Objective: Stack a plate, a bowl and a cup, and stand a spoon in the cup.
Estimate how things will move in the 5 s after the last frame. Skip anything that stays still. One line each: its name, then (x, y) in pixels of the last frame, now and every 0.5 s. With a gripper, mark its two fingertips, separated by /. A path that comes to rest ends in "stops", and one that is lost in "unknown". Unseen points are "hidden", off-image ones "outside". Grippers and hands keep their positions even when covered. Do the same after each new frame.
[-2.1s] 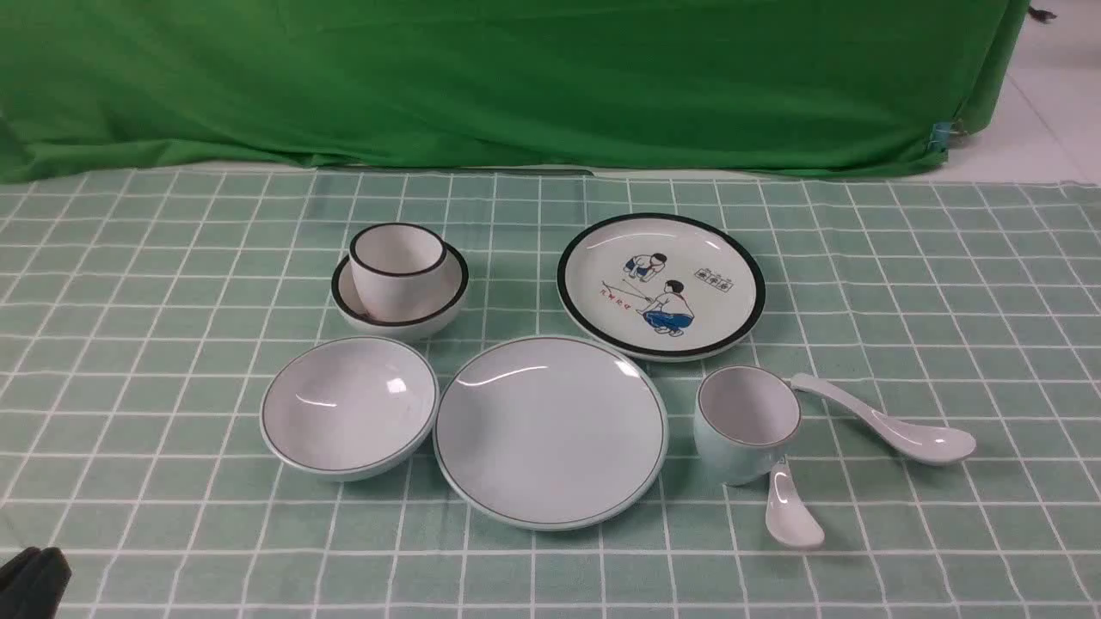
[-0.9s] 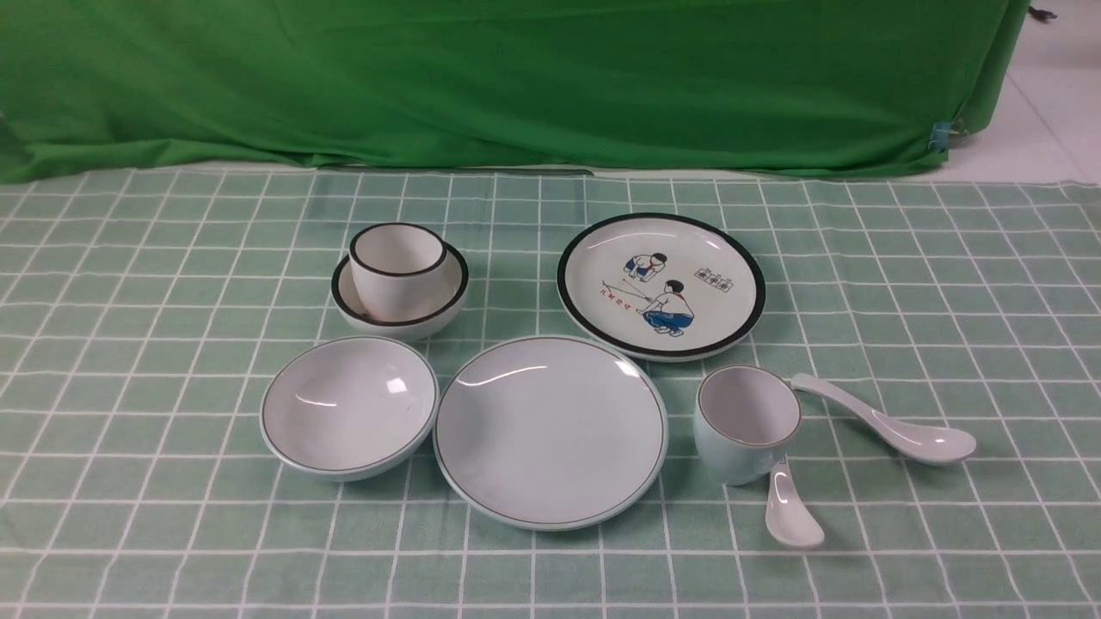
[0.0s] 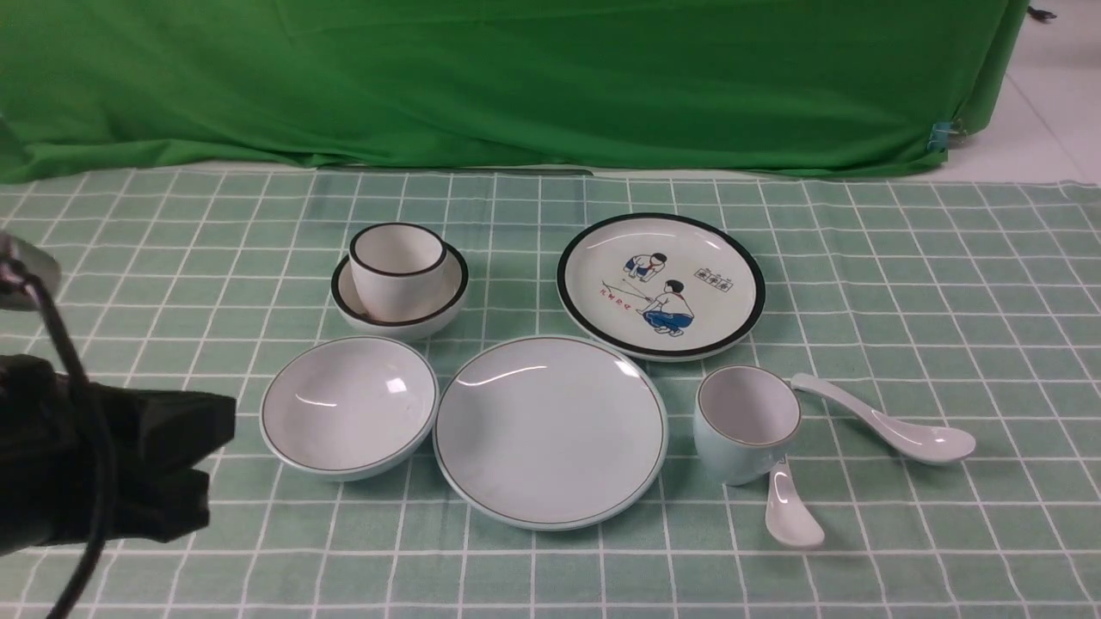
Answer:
pale blue bowl: (349, 407) (349, 407) (349, 407) (349, 407) (348, 406) (340, 398) (401, 418) (541, 406) (554, 411) stops
robot's left gripper: (214, 417)/(217, 418) (318, 519)/(321, 520) (362, 446)/(365, 449) (385, 409)/(406, 456) (373, 431)/(387, 480) (372, 453)/(378, 474) (429, 472)/(431, 478) (558, 465)/(559, 471) (565, 463)/(571, 499) (563, 367)/(614, 438) (395, 401)/(396, 402)
robot's right gripper: outside outside (1073, 577)/outside (1014, 578)/(1041, 538) (1016, 584)/(1043, 546) (1020, 598)/(1047, 561) (1020, 600)/(1047, 562) (1026, 616)/(1052, 577) outside/(1056, 577) (933, 568)/(974, 521) (732, 466)/(773, 418)

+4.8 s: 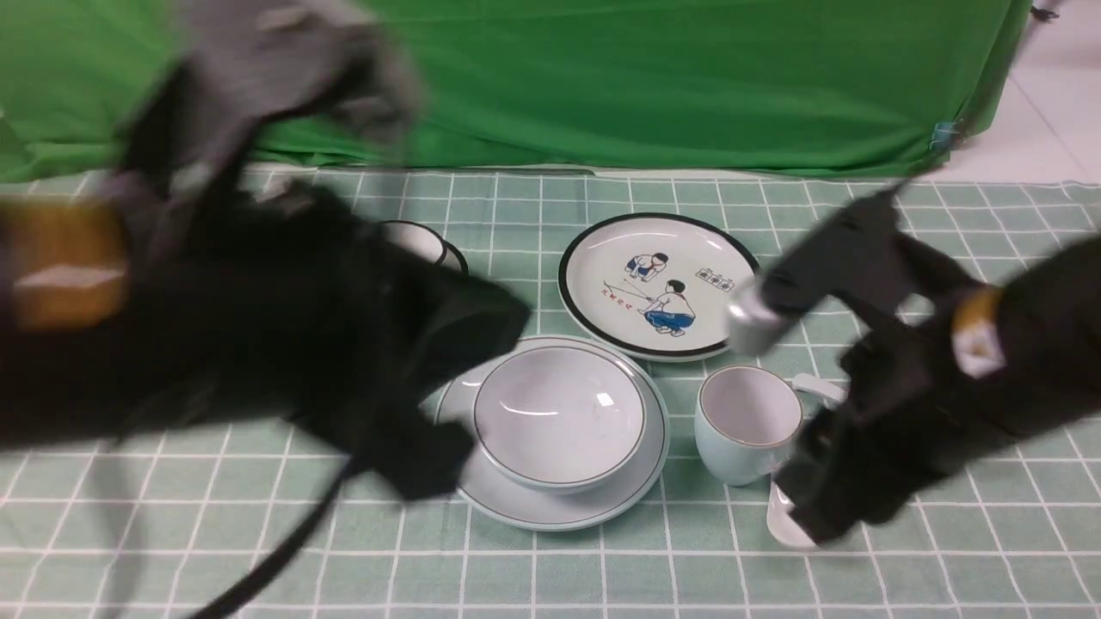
pale blue cup: (747, 425) (747, 425) (774, 435) (624, 380) (595, 395) (569, 397) stops
plain white ceramic spoon: (888, 421) (888, 421) (888, 421) (888, 421) (888, 421) (888, 421) (888, 421) (888, 421) (889, 428) (855, 419) (675, 340)
robot's left gripper: (502, 313)/(510, 320) (334, 511)/(335, 513) (334, 506)/(335, 508) (323, 497)/(325, 499) (321, 503)/(323, 505) (322, 503)/(323, 505) (322, 513)/(324, 515) stops
robot's right gripper: (798, 491)/(833, 448) (716, 461)/(756, 419) (734, 465)/(739, 457) (584, 408)/(590, 400) (559, 423)/(565, 415) (532, 434)/(572, 392) (766, 300)/(794, 270) (842, 414)/(871, 380) (823, 420)/(839, 398) (835, 399)/(847, 389) (655, 317)/(675, 302)

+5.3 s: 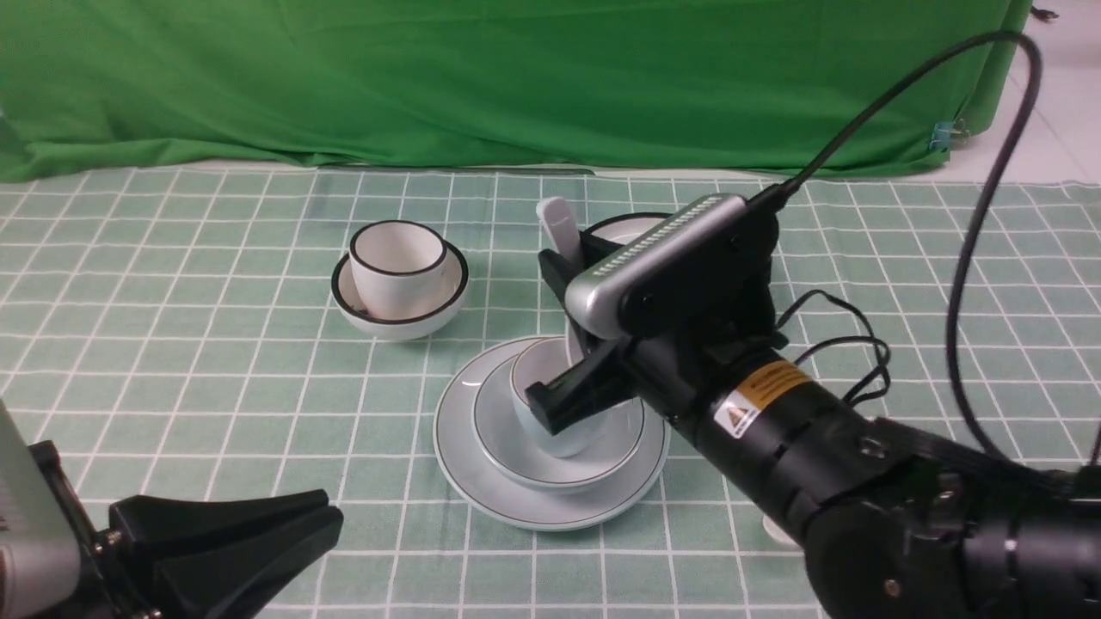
plain white ceramic spoon: (568, 292) (552, 299) (545, 342) stops
robot's left gripper: (322, 517)/(324, 519) (321, 533)/(323, 535) (321, 533)/(323, 535) (322, 512)/(323, 514) (222, 473)/(224, 475) (196, 521)/(198, 524) (197, 523)/(200, 527) (197, 523)/(200, 527) (197, 523)/(200, 527) (197, 523)/(200, 527) (110, 468)/(113, 470)
robot's right gripper: (556, 263)/(580, 248) (531, 260)/(551, 249) (516, 315)/(547, 297) (523, 253)/(572, 228) (775, 388)/(784, 380) (878, 481)/(889, 470) (1059, 437)/(1062, 436) outside outside stops

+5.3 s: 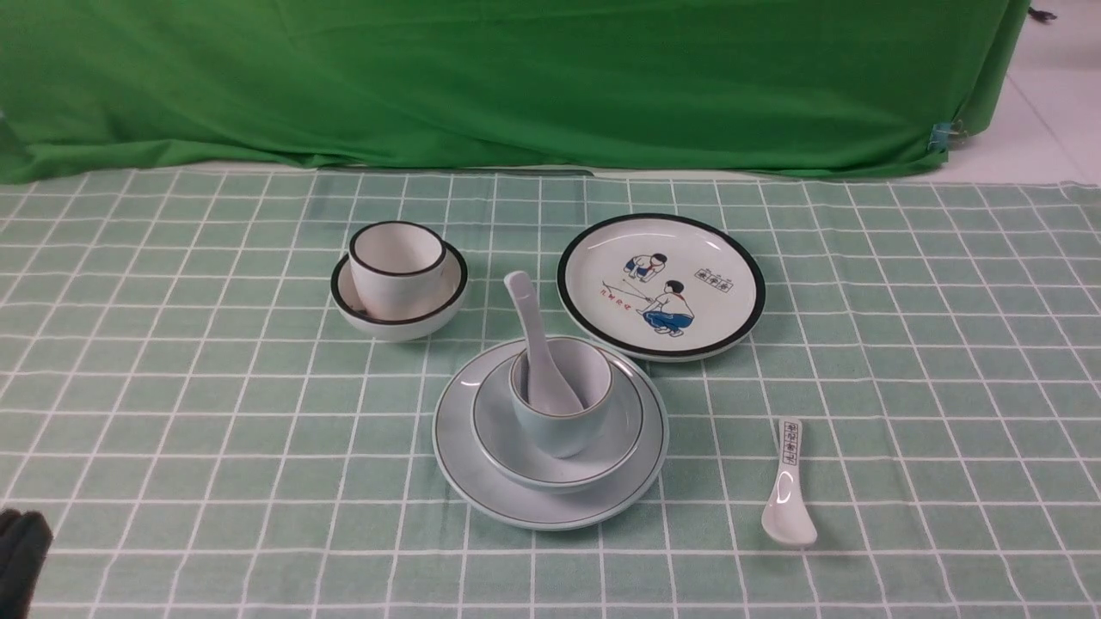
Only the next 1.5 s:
robot's left gripper: (22, 522)/(26, 522) (48, 571)/(52, 571) stops

